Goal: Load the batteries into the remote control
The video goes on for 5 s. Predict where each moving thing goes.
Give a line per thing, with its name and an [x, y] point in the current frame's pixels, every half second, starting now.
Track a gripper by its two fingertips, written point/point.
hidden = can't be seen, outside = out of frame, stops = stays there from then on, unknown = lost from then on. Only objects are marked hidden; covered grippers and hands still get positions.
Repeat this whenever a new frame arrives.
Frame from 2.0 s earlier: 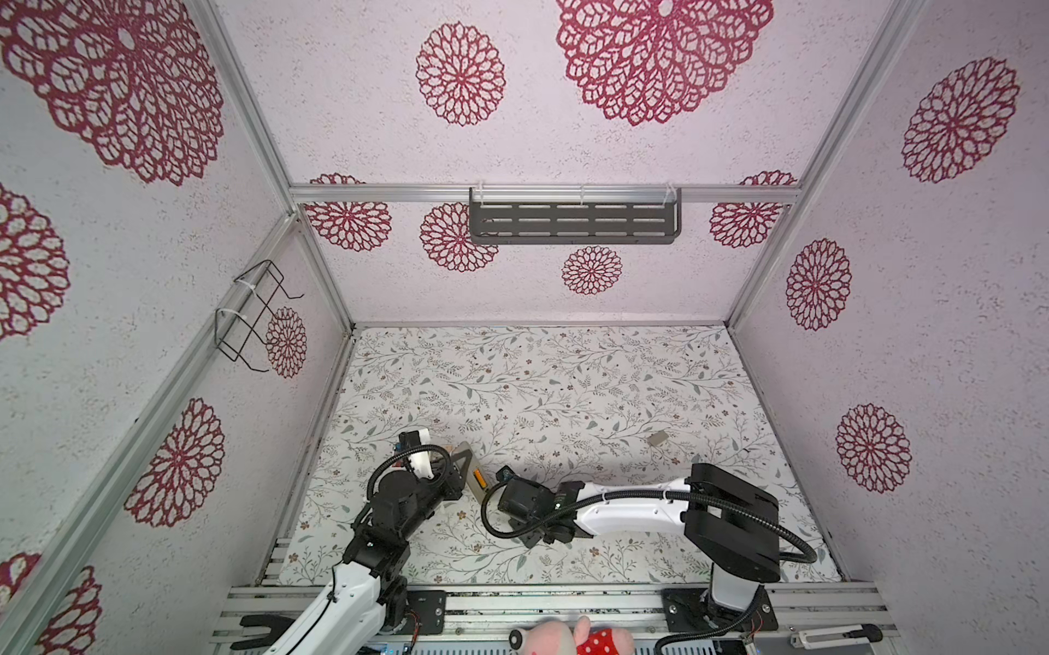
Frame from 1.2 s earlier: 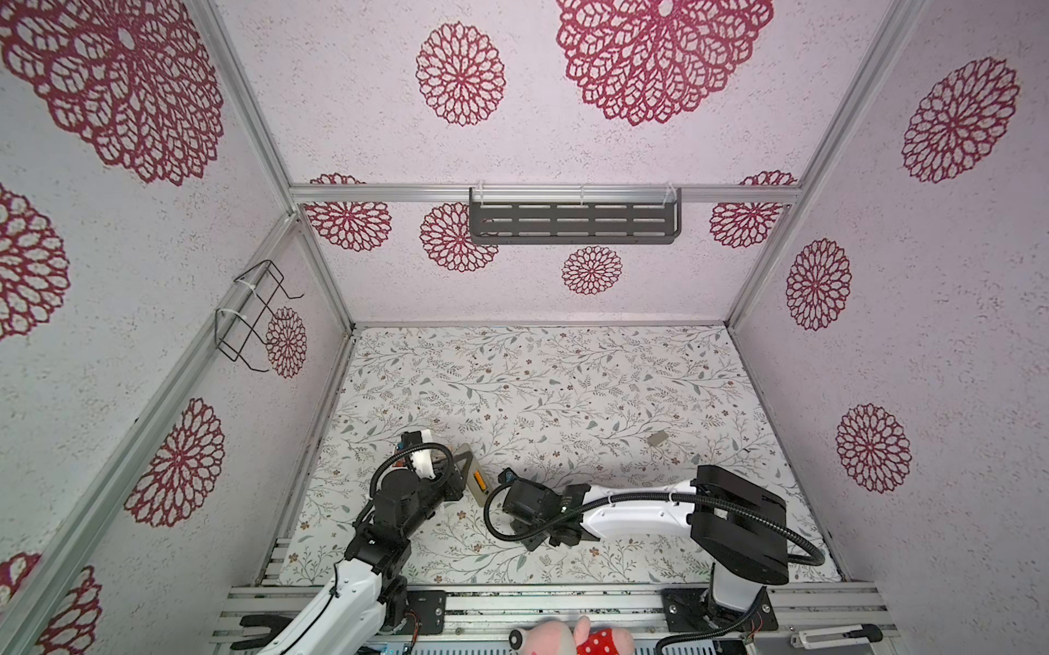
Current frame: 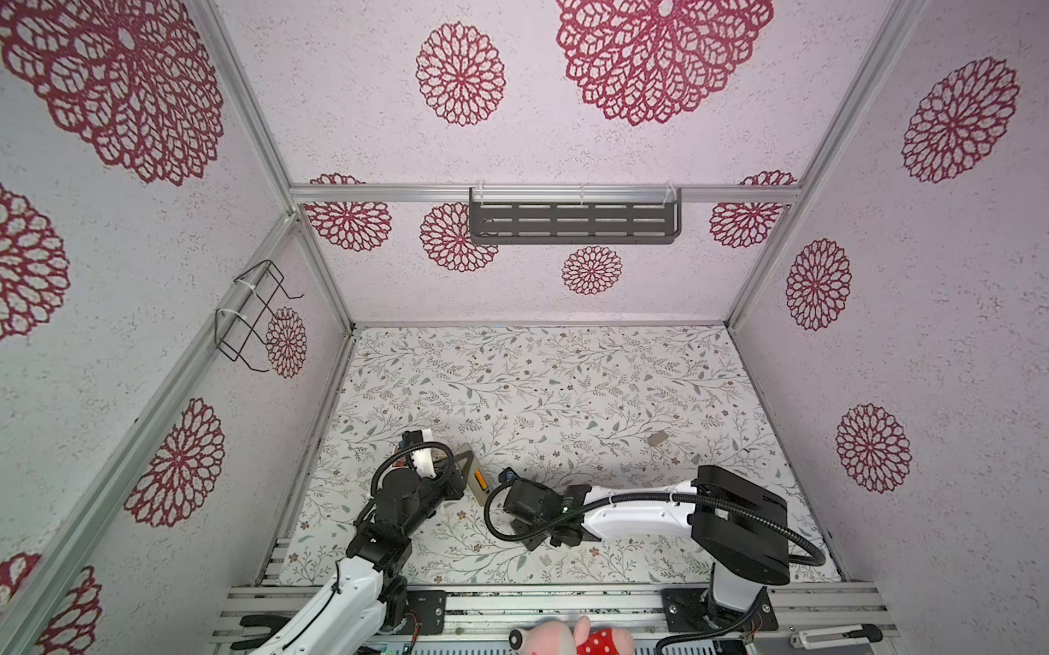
grey remote control: [475, 475] [475, 473] [476, 472] [478, 471] [479, 470] [482, 469] [486, 467] [490, 468] stops
orange battery: hidden hidden hidden hidden hidden hidden [513, 510] [507, 488] [506, 483] stops
robot's left gripper: [465, 456]/[472, 455] [466, 453]/[472, 452] [466, 452]/[473, 451] [467, 452]/[473, 451] [467, 452]/[473, 451] [470, 449]/[476, 449] [476, 448]/[482, 448] [484, 449]/[488, 450] stops
robot's right gripper: [523, 524]/[526, 521] [523, 524]/[526, 521] [525, 527]/[530, 522] [526, 528]/[530, 524] [527, 527]/[530, 525] [532, 535]/[535, 532] [518, 518]/[520, 515] [516, 502]/[519, 499] [516, 492]/[519, 489] stops

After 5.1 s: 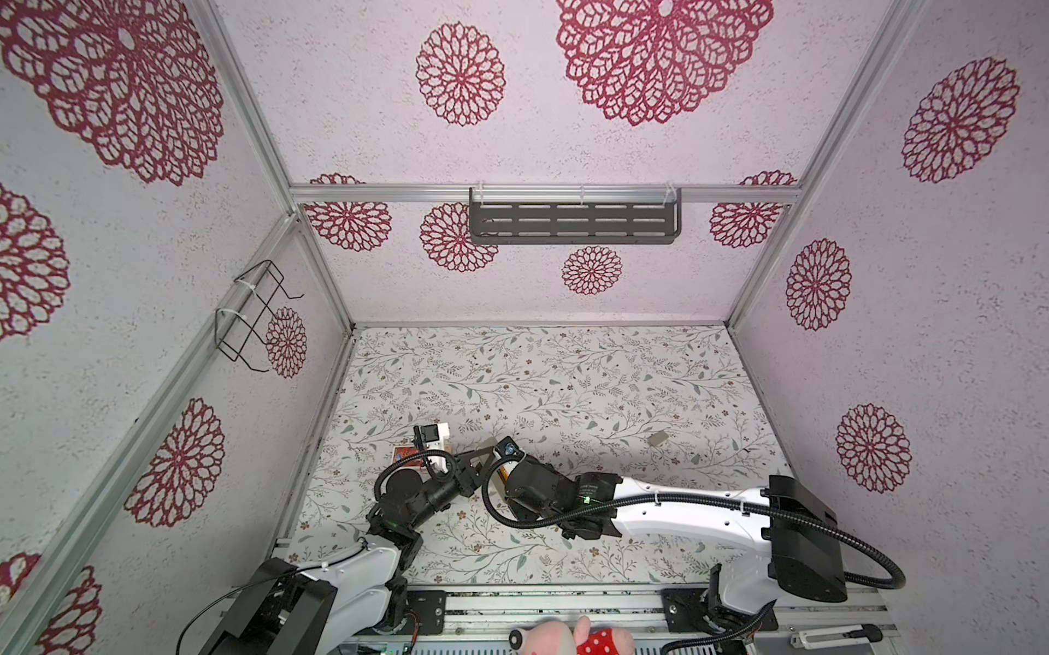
grey remote control: [497, 473] [497, 473] [497, 474] [498, 475] [500, 475] [503, 472] [512, 472] [521, 473] [529, 481] [536, 488] [543, 495]
robot's left gripper: [492, 451]/[496, 451] [492, 451]/[496, 451] [494, 452]/[498, 452] [497, 450]/[501, 449] [500, 452]/[503, 450] [505, 448]/[507, 447] [515, 449]/[516, 449] [522, 454]/[523, 453] [529, 463]/[530, 462] [539, 474]/[540, 473] [541, 478]/[542, 477]
robot's right gripper: [513, 485]/[516, 483] [509, 489]/[512, 486] [510, 489]/[513, 486] [512, 485]/[515, 483] [512, 488]/[519, 482] [511, 484]/[521, 475] [511, 478]/[527, 467] [519, 476]/[536, 463] [521, 493]/[534, 472] [533, 519]/[537, 495] [544, 530]/[545, 513]

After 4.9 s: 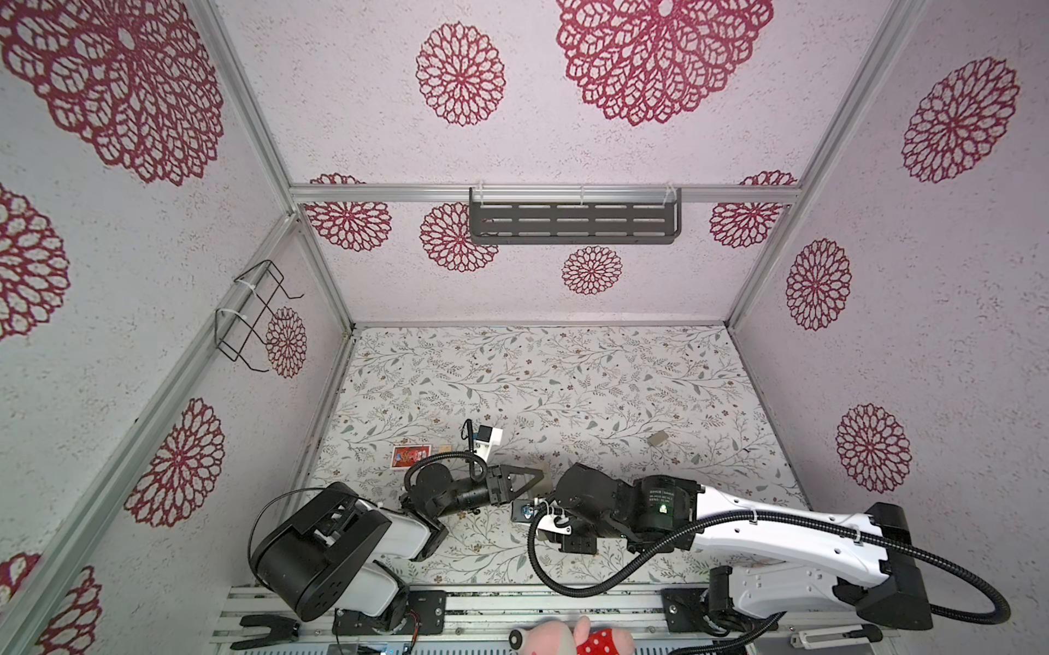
robot's right gripper: [543, 530]/[544, 510] [546, 531]/[545, 516] [546, 528]/[546, 518] [547, 525]/[546, 518] [547, 523]/[547, 517] [548, 521]/[548, 519] [549, 519]/[549, 517] [549, 515]/[549, 514] [548, 513]/[548, 512] [543, 506]/[550, 479] [575, 463]/[598, 438]

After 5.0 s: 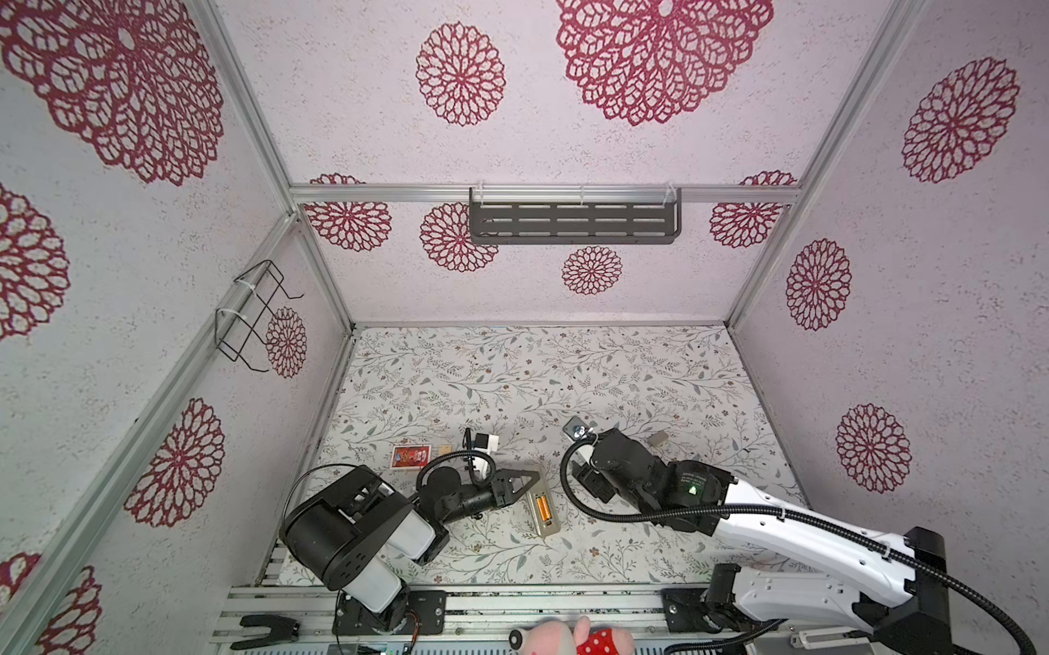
robot's right gripper: [575, 463]/[598, 438] [619, 438]/[650, 428] [644, 438]/[686, 438] [651, 436]/[691, 442] [650, 435]/[688, 445] [646, 435]/[681, 447] [647, 437]/[675, 446] [650, 435]/[670, 441] [653, 435]/[667, 440] stops

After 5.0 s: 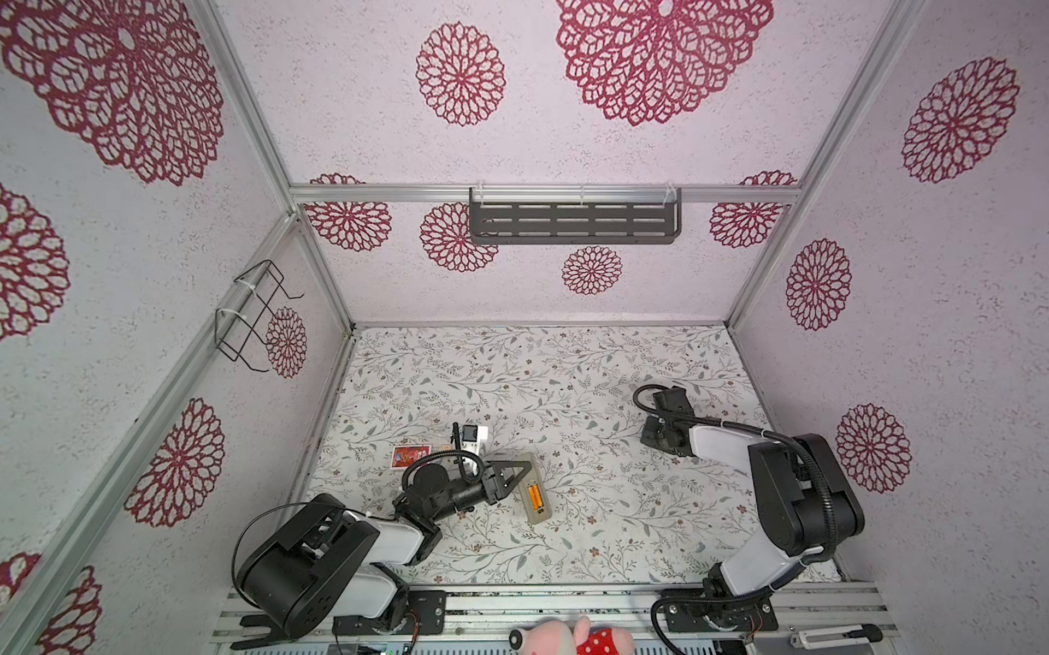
grey remote control: [531, 491] [531, 491] [527, 490] [518, 487] [510, 490] stops
orange battery: [534, 496] [534, 496] [531, 495] [524, 493] [515, 497] stops
robot's left gripper: [527, 466]/[530, 466] [527, 465]/[530, 466] [526, 465]/[529, 466] [514, 463]/[518, 464] [504, 466]/[509, 467] stops
robot's right gripper: [652, 435]/[661, 438] [635, 442]/[643, 444] [611, 452]/[620, 452] [592, 469]/[601, 467] [575, 477]/[583, 474] [571, 485]/[581, 480] [567, 487]/[582, 479] [566, 490]/[583, 482] stops

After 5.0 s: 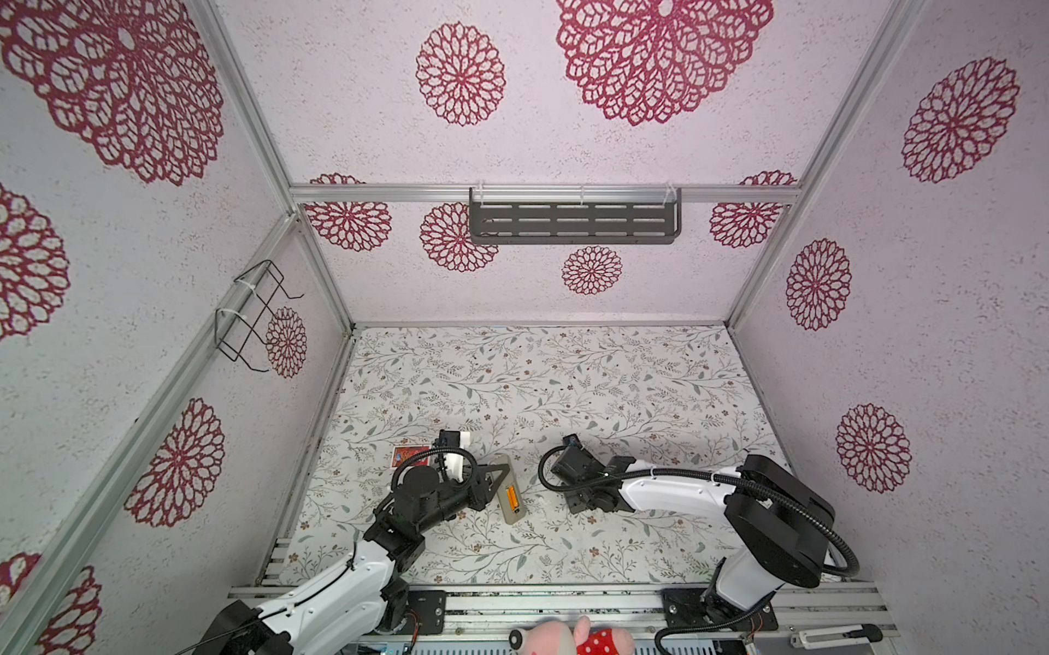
robot's right gripper: [573, 493]/[587, 488] [574, 493]/[586, 488] [579, 495]/[589, 491] [578, 494]/[585, 490] [577, 492]/[590, 486] [576, 478]/[600, 472] [575, 482]/[599, 477] [575, 483]/[600, 479] [573, 484]/[598, 480] [562, 473]/[586, 468] [569, 476]/[592, 470]

